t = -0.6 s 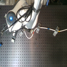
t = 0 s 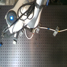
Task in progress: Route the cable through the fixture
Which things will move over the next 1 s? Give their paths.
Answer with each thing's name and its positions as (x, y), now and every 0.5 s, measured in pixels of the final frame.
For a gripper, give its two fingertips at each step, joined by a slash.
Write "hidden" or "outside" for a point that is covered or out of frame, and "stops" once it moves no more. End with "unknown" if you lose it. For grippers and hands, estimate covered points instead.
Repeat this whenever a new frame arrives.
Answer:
robot's right gripper: (23, 27)/(23, 26) (21, 27)/(22, 26) (20, 27)/(21, 27)

